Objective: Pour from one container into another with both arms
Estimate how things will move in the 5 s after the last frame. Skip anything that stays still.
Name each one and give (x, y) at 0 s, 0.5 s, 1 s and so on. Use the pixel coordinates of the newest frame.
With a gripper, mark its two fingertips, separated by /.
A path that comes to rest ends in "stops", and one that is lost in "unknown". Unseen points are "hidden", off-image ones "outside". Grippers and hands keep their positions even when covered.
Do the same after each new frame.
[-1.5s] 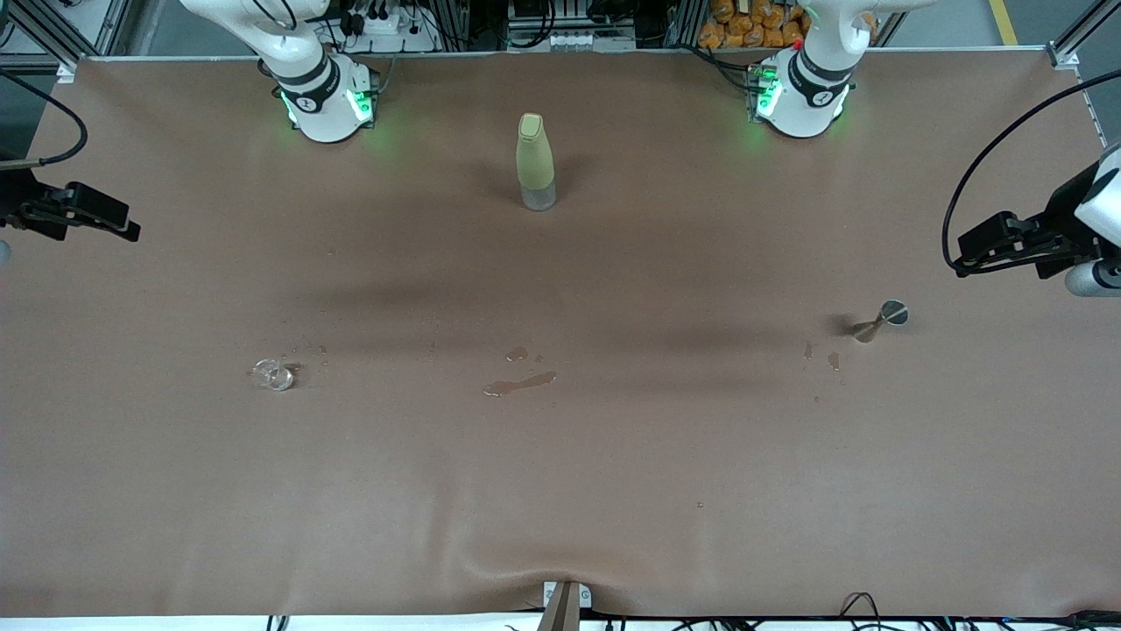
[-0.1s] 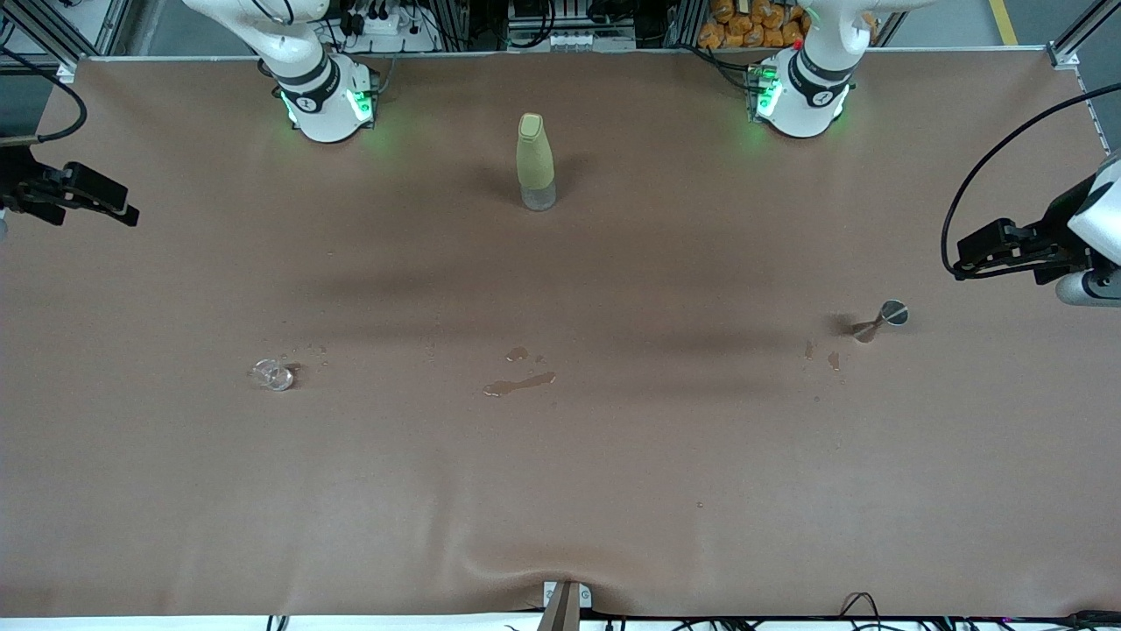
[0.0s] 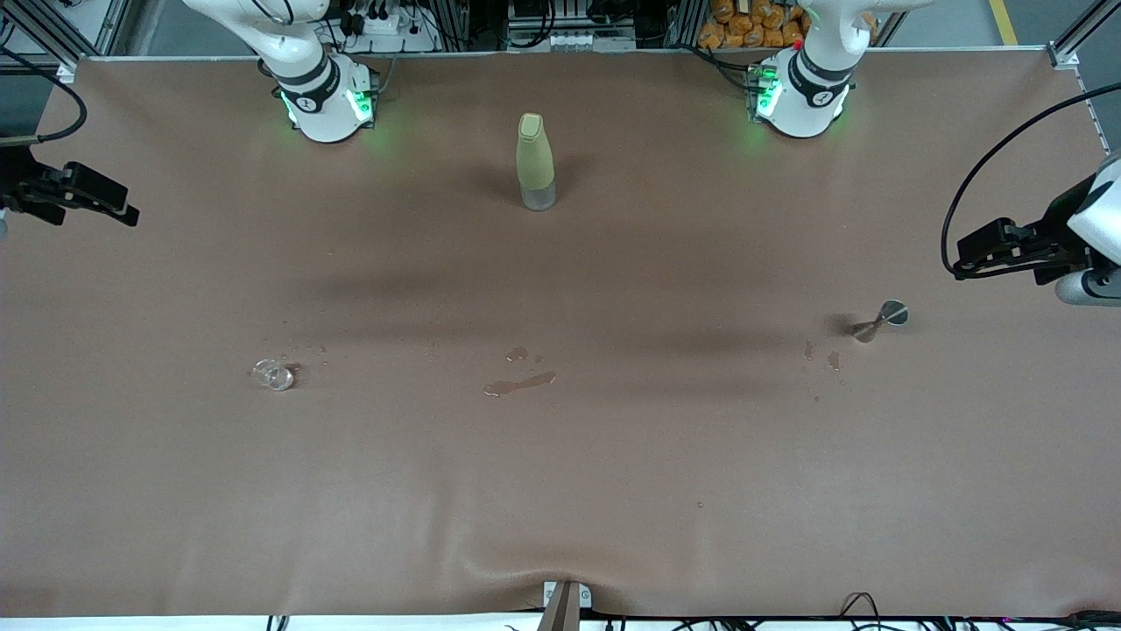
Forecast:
robot's left gripper: (959, 274)/(1032, 278) (955, 277)/(1028, 284) (965, 281)/(1039, 291) (1063, 262)/outside (1108, 244)/outside (1110, 252)/outside (1098, 266)/outside (1091, 272)/outside (1018, 289)/(1033, 338) (951, 289)/(958, 339) (938, 288)/(944, 337)
robot's right gripper: (67, 219)/(135, 220) (66, 219)/(134, 220) (56, 218)/(123, 221) (54, 218)/(122, 220) (38, 221)/(110, 216) outside/(51, 194) outside/(18, 204) outside/(23, 233) (70, 333)/(87, 276) (137, 363)/(149, 312) (185, 375)/(195, 327)

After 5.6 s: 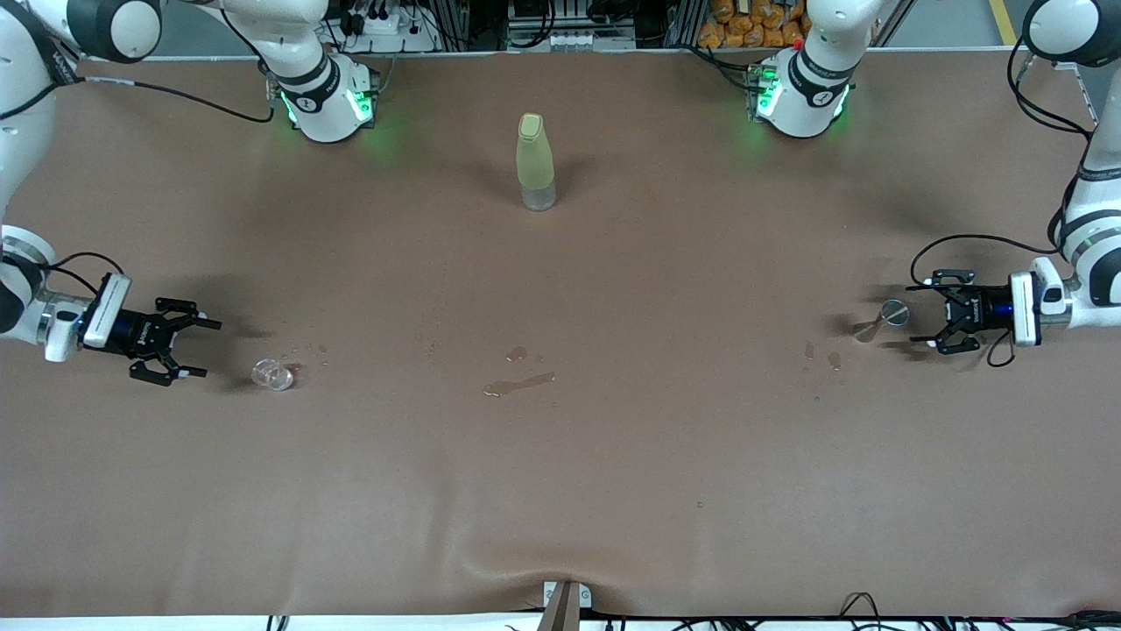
robot's left gripper: (907, 292)/(911, 338) (896, 299)/(901, 345) (882, 302)/(886, 348) (878, 303)/(883, 349) (872, 302)/(878, 348) (871, 303)/(876, 347) (871, 312)/(875, 342) (870, 319)/(871, 333) (870, 321)/(871, 331) (869, 325)/(871, 335) (863, 334)/(865, 345)
robot's right gripper: (208, 372)/(221, 328) (221, 379)/(239, 336) (239, 385)/(260, 343) (247, 388)/(268, 347) (253, 392)/(274, 351) (266, 399)/(288, 357) (277, 405)/(299, 364) (290, 408)/(309, 370) (302, 397)/(309, 383) (305, 395)/(309, 388) (309, 385)/(312, 377)

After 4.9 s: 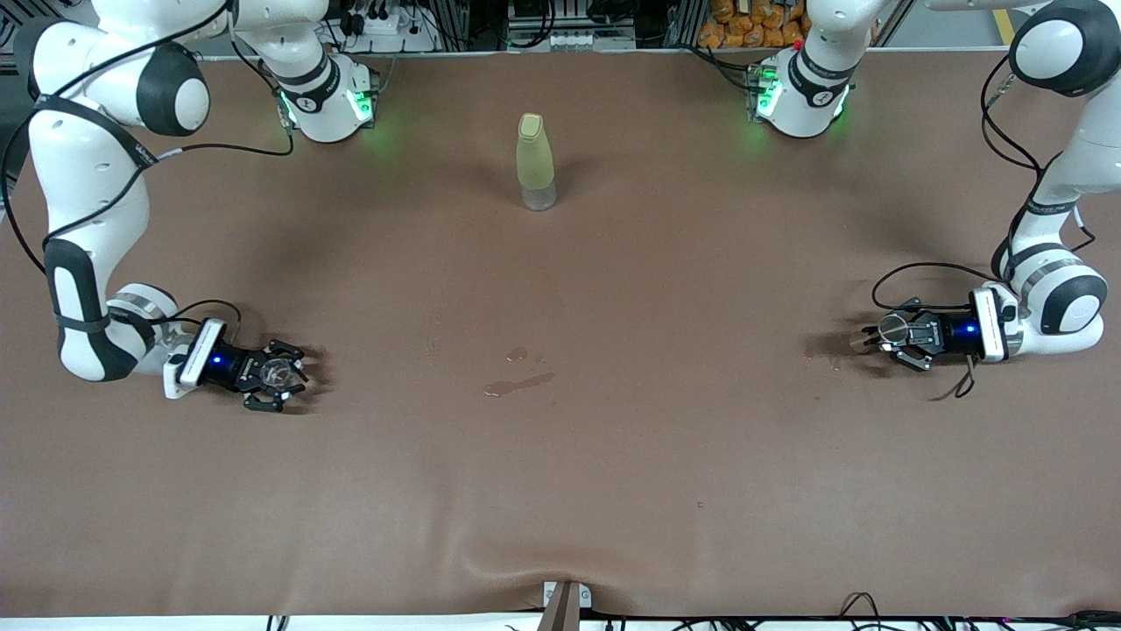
small clear glass cup: (280, 373) (265, 360) (246, 337) (219, 310) (274, 305) (330, 298) (382, 295) (416, 293) (430, 292) (442, 292) (456, 291)
metal jigger: (879, 337) (861, 348) (839, 365) (807, 372) (786, 379) (754, 388) (662, 392) (597, 370) (574, 359) (555, 349) (537, 340)
robot's left gripper: (865, 332)/(867, 342) (847, 343)/(849, 354) (823, 363)/(825, 374) (796, 368)/(798, 379) (792, 366)/(793, 378) (742, 384)/(744, 396) (647, 394)/(650, 406) (590, 368)/(592, 379) (550, 348)/(551, 359) (534, 339)/(535, 350) (532, 336)/(533, 347)
robot's right gripper: (310, 389)/(313, 381) (298, 368)/(300, 359) (286, 340)/(285, 330) (264, 310)/(262, 299) (316, 304)/(314, 293) (377, 298)/(376, 287) (425, 297)/(424, 286) (461, 298)/(461, 287) (478, 297)/(478, 286) (484, 297)/(484, 286) (501, 298)/(501, 288)

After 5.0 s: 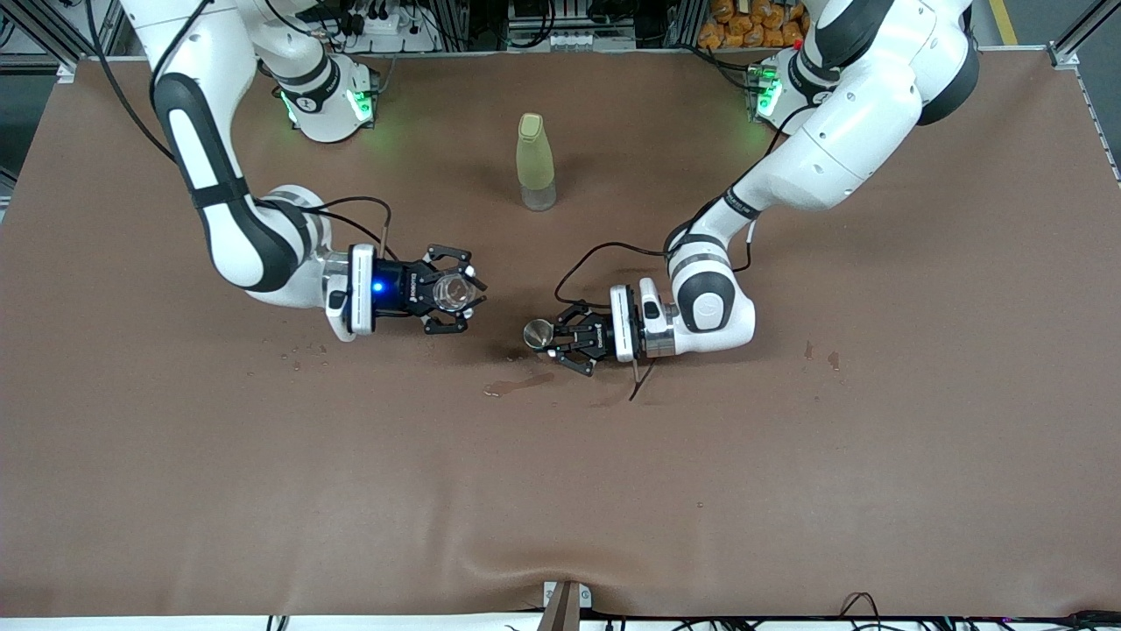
small clear glass cup: (454, 291) (484, 286) (514, 281) (520, 285) stops
metal jigger: (538, 340) (529, 336) (520, 332) (511, 328) (519, 337) stops
robot's left gripper: (533, 337)/(533, 348) (525, 331)/(525, 342) (513, 324)/(513, 335) (506, 324)/(506, 335) (513, 332)/(514, 343) stops
robot's right gripper: (498, 299)/(498, 288) (532, 296)/(533, 286) (561, 287)/(563, 277) (560, 293)/(562, 283) (558, 297)/(560, 287) (558, 298)/(560, 288) (558, 296)/(560, 287) (560, 295)/(561, 286) (561, 293)/(562, 285) (562, 292)/(563, 284) (567, 285)/(568, 279)

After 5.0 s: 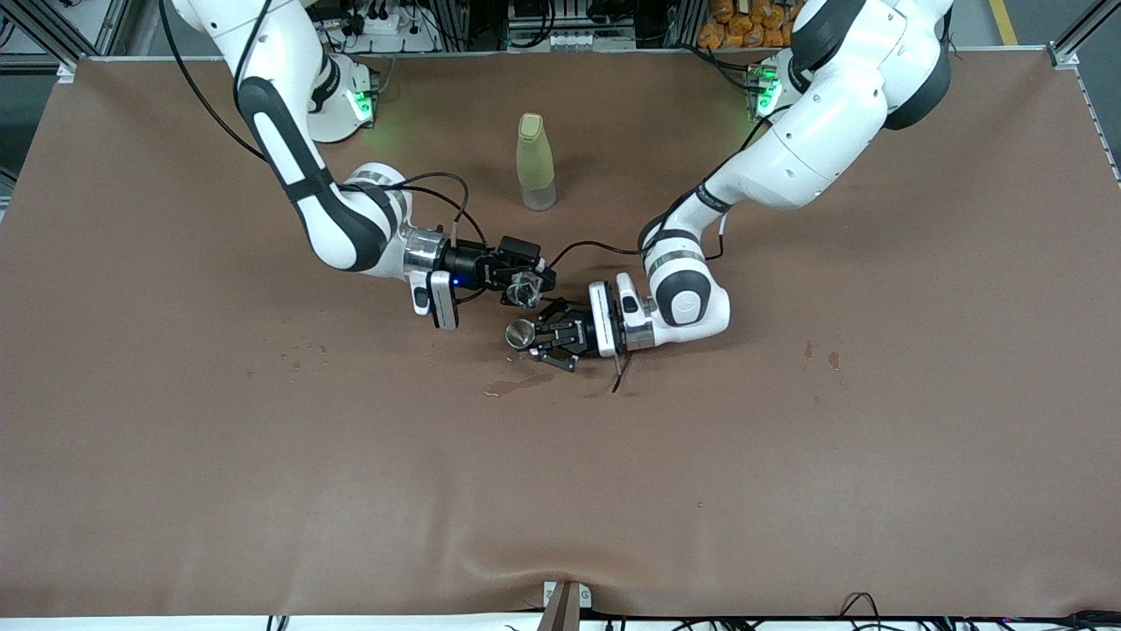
small clear glass cup: (524, 289) (523, 290) (522, 291) (523, 292) (524, 293) (524, 293) (522, 293) (515, 291) (434, 299) (344, 308) (295, 312)
metal jigger: (520, 340) (523, 337) (526, 335) (528, 335) (528, 334) (526, 332) (526, 331) (531, 331) (572, 350) (654, 367) (775, 365)
robot's left gripper: (514, 336)/(515, 347) (516, 332)/(517, 342) (519, 331)/(521, 342) (520, 330)/(522, 341) (522, 331)/(523, 342) (519, 328)/(521, 338) (519, 326)/(520, 337) (524, 326)/(525, 336) (555, 354)/(558, 365) (636, 367)/(639, 378) (771, 363)/(773, 374)
robot's right gripper: (567, 285)/(568, 279) (567, 285)/(567, 278) (566, 285)/(566, 279) (566, 284)/(566, 280) (566, 284)/(566, 280) (566, 283)/(566, 281) (566, 285)/(565, 284) (563, 289)/(564, 282) (476, 308)/(477, 297) (385, 321)/(387, 309) (334, 322)/(336, 313)

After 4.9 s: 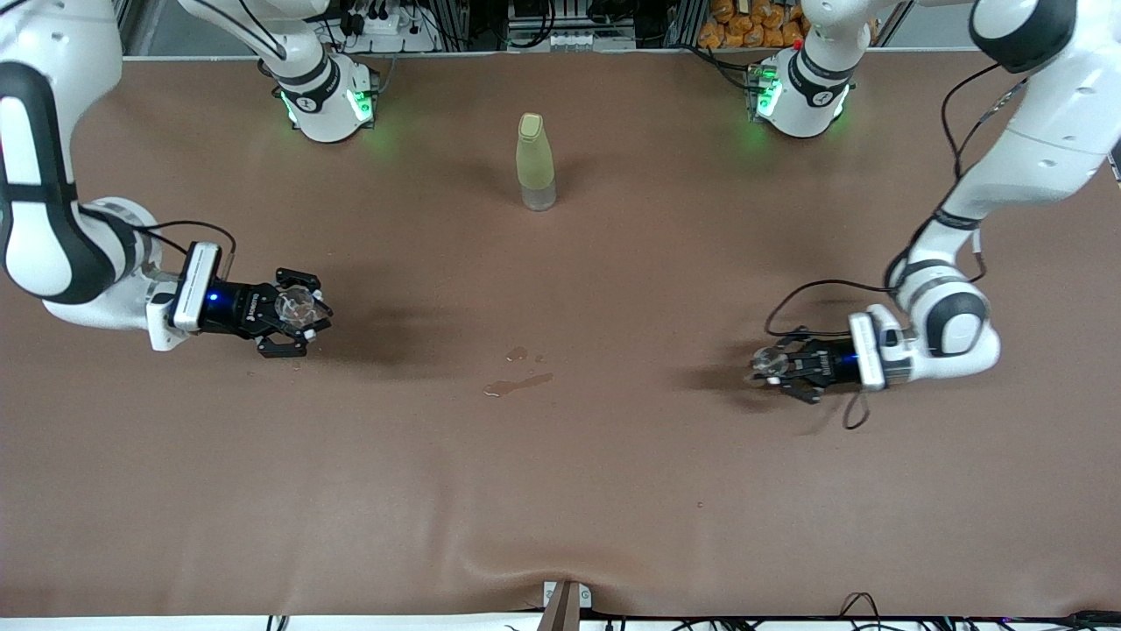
small clear glass cup: (300, 310) (280, 316) (274, 329) (281, 338) (287, 347) (290, 351) stops
metal jigger: (760, 370) (820, 350) (846, 335) stops
robot's left gripper: (747, 365)/(749, 377) (810, 345)/(812, 356) (833, 330)/(835, 341) (837, 326)/(839, 336) (835, 326)/(837, 337) (836, 328)/(837, 339) (835, 326)/(838, 342) (837, 327)/(839, 343) (841, 318)/(846, 353) (845, 314)/(852, 356) (878, 314)/(882, 356)
robot's right gripper: (342, 323)/(344, 313) (317, 326)/(318, 317) (309, 339)/(310, 331) (310, 357)/(311, 349) (319, 358)/(320, 350) (322, 361)/(323, 353) (319, 368)/(322, 351) (300, 380)/(307, 339) (262, 375)/(268, 331) (205, 373)/(211, 326) (123, 351)/(142, 303)

